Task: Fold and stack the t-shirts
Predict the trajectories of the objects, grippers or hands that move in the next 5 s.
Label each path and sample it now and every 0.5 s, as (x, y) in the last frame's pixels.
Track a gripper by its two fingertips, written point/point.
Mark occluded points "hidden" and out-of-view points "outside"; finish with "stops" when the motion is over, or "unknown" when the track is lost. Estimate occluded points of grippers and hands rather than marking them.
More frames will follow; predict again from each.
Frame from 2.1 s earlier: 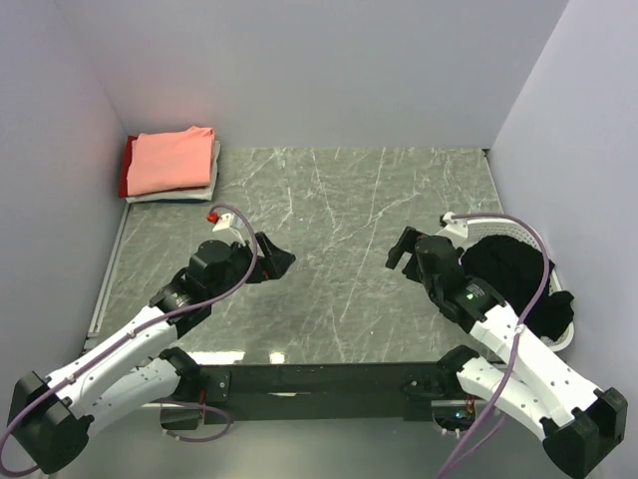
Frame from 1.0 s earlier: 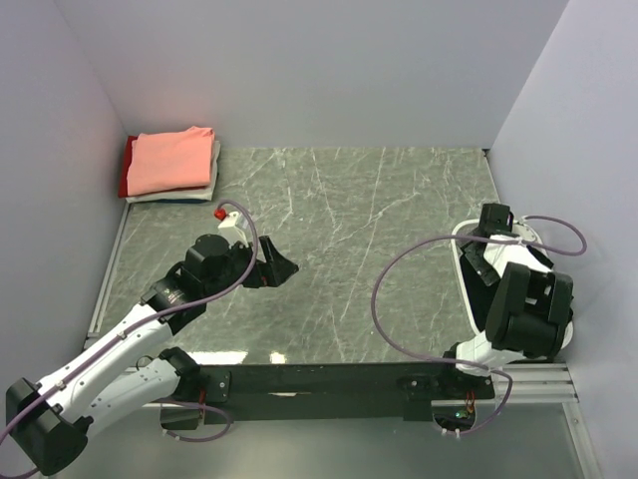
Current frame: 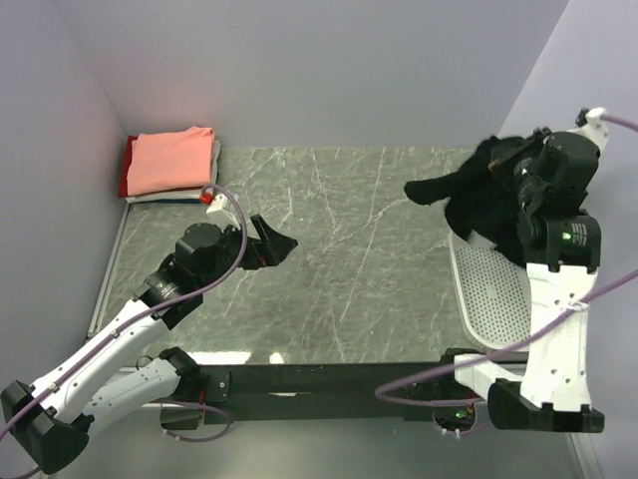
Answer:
black t-shirt: (484, 198) (388, 231) (316, 255) (316, 255) (316, 255) (317, 252) (320, 237) (326, 205) (352, 159) (415, 169) (386, 201)
robot's left gripper: (269, 243)/(295, 241) (249, 228)/(275, 220) (268, 278)/(294, 272) (275, 294)/(301, 290) (300, 284)/(323, 285) (295, 272)/(295, 272) (254, 214)/(254, 214) (247, 149)/(247, 149) (245, 68)/(245, 68) (184, 79)/(184, 79) (225, 175)/(228, 173)
robot's right gripper: (498, 149)/(498, 149) (386, 147)/(390, 148) (362, 251)/(381, 257) (343, 273)/(359, 277) (346, 265)/(359, 269) (360, 253)/(360, 253) (385, 210)/(385, 210) (399, 149)/(399, 149) (401, 80)/(401, 80) (436, 94)/(436, 94) (288, 190)/(299, 191)

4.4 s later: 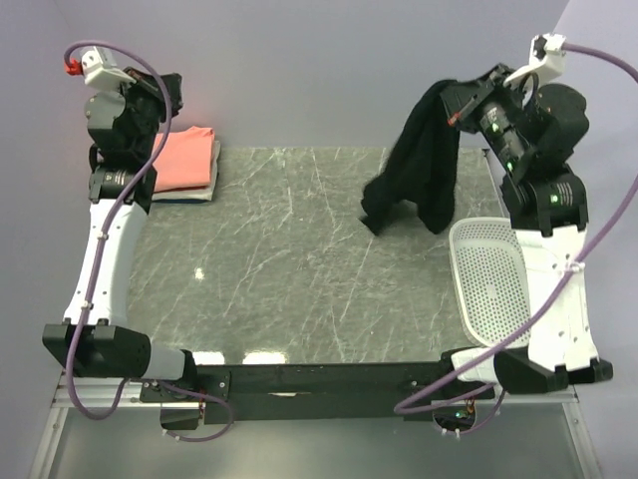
black t-shirt: (419, 165) (390, 197) (361, 229) (349, 242) (349, 242) (349, 242) (349, 242) (349, 242) (349, 242) (341, 240) (325, 229)
robot's left gripper: (179, 74)/(179, 74) (226, 169)/(228, 168) (257, 224)/(263, 221) (290, 264)/(303, 263) (293, 267)/(307, 268) (291, 270)/(303, 271) (291, 263)/(291, 263) (270, 244)/(270, 244) (262, 240)/(262, 240) (243, 224)/(243, 224) (191, 175)/(191, 175)
robot's right gripper: (441, 85)/(441, 85) (306, 178)/(309, 178) (347, 204)/(368, 209) (381, 249)/(400, 256) (383, 247)/(402, 255) (383, 249)/(403, 256) (394, 260)/(414, 270) (386, 273)/(402, 281) (377, 261)/(390, 267) (395, 242)/(395, 242) (428, 190)/(428, 190)

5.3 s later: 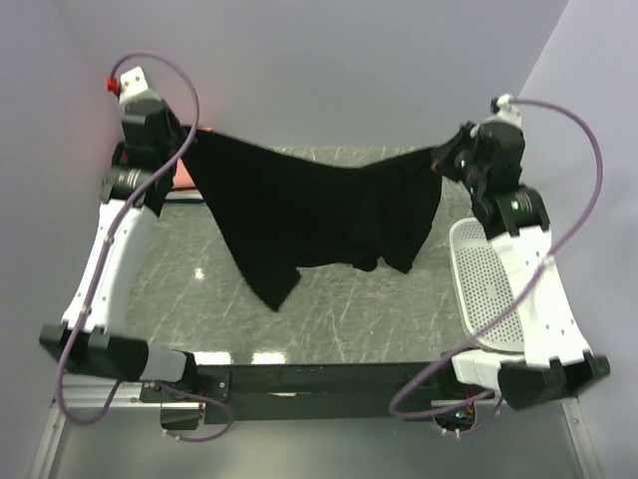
black t-shirt: (307, 207) (296, 143) (298, 179) (301, 228) (300, 240) stops
robot's left gripper: (180, 128)/(180, 128) (157, 40)/(157, 40) (158, 132)/(158, 132) (169, 249)/(169, 249) stops
robot's right gripper: (435, 150)/(435, 150) (457, 47)/(457, 47) (449, 187)/(449, 187) (404, 306)/(404, 306) (388, 319)/(388, 319) (377, 321)/(377, 321) (391, 291)/(391, 291) (379, 300)/(379, 300) (376, 294)/(388, 299) (368, 299)/(384, 306) (373, 296)/(390, 306)

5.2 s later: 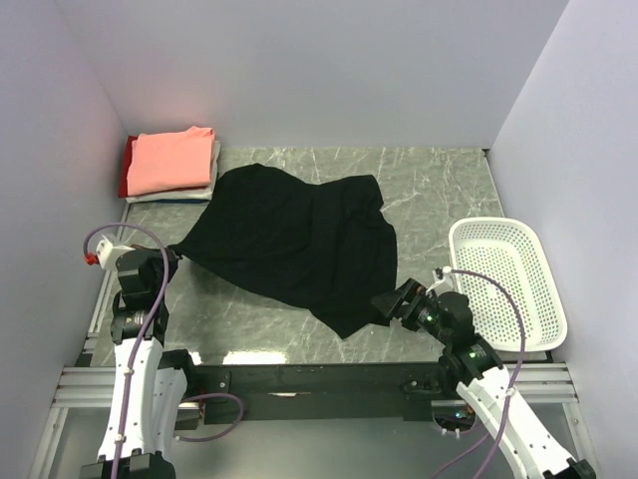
robot's left gripper: (169, 248)/(169, 248) (169, 248)/(169, 248) (169, 247)/(169, 247) (170, 247)/(170, 247) (171, 247)/(171, 247) (172, 248)/(172, 248) (172, 248)/(172, 248) (172, 247)/(172, 247) (172, 247)/(172, 247) (172, 247)/(172, 247) (159, 234)/(159, 234)
robot's right gripper: (371, 300)/(387, 309) (366, 300)/(379, 307) (359, 310)/(373, 317) (354, 320)/(370, 329) (361, 319)/(377, 329) (368, 321)/(384, 332) (379, 278)/(402, 288) (380, 279)/(400, 290) (379, 290)/(395, 300) (383, 285)/(389, 290) (404, 240)/(404, 240)

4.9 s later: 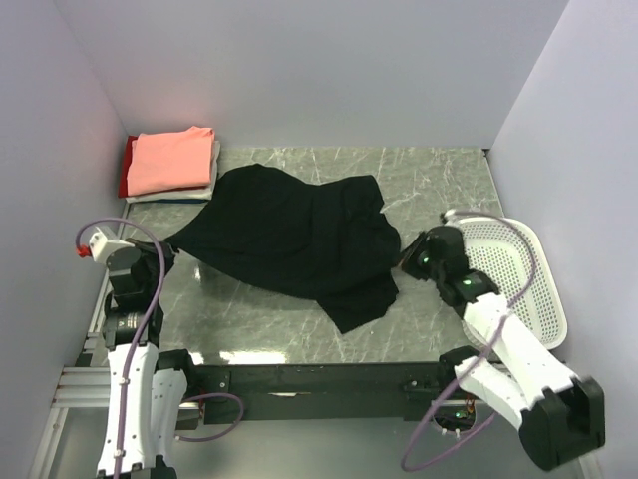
black t-shirt: (299, 241) (311, 227) (300, 210) (301, 166) (313, 114) (314, 203) (316, 204) (317, 206) (317, 206) (318, 210) (319, 220)
robot's left gripper: (166, 241)/(166, 241) (112, 182)/(112, 182) (103, 101)/(103, 101) (149, 16)/(149, 16) (160, 69)/(160, 69) (191, 218)/(191, 218) (190, 219)/(190, 219) (188, 214)/(188, 214) (188, 214)/(188, 214) (186, 219)/(186, 219) (179, 250)/(179, 250)
robot's right gripper: (394, 258)/(394, 258) (446, 195)/(446, 195) (469, 123)/(469, 123) (451, 34)/(451, 34) (444, 98)/(444, 98) (412, 245)/(412, 245) (386, 248)/(399, 254) (377, 287)/(386, 291) (376, 278)/(385, 282) (384, 280)/(384, 280) (400, 296)/(400, 296)

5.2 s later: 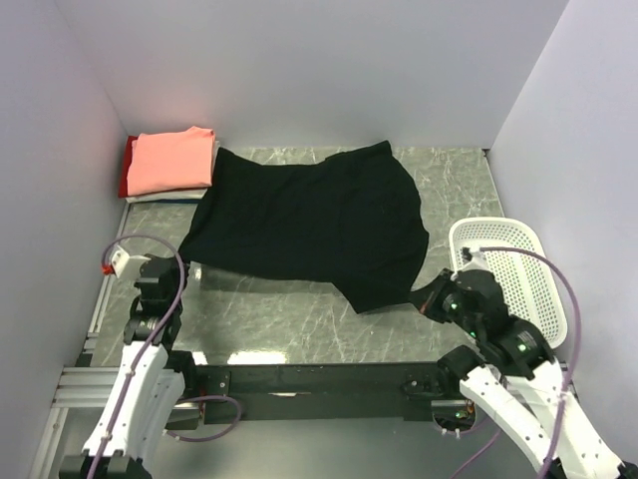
black t-shirt: (319, 224) (324, 231) (324, 232) (325, 226) (324, 222) (324, 220) (324, 218) (324, 210) (324, 212) (306, 213) (290, 187)
robot's left gripper: (176, 257)/(176, 257) (183, 267)/(183, 267) (198, 239)/(198, 239) (203, 227)/(203, 227) (203, 219)/(203, 219) (205, 217)/(205, 217) (201, 216)/(201, 216) (179, 219)/(179, 219) (160, 206)/(160, 206) (127, 134)/(127, 134) (159, 42)/(159, 42)
robot's right gripper: (409, 295)/(409, 295) (426, 291)/(426, 291) (390, 254)/(390, 254) (389, 213)/(389, 213) (397, 197)/(397, 197) (399, 193)/(399, 193) (405, 198)/(405, 198) (441, 206)/(441, 206) (457, 216)/(457, 216) (506, 152)/(506, 152) (456, 48)/(456, 48)

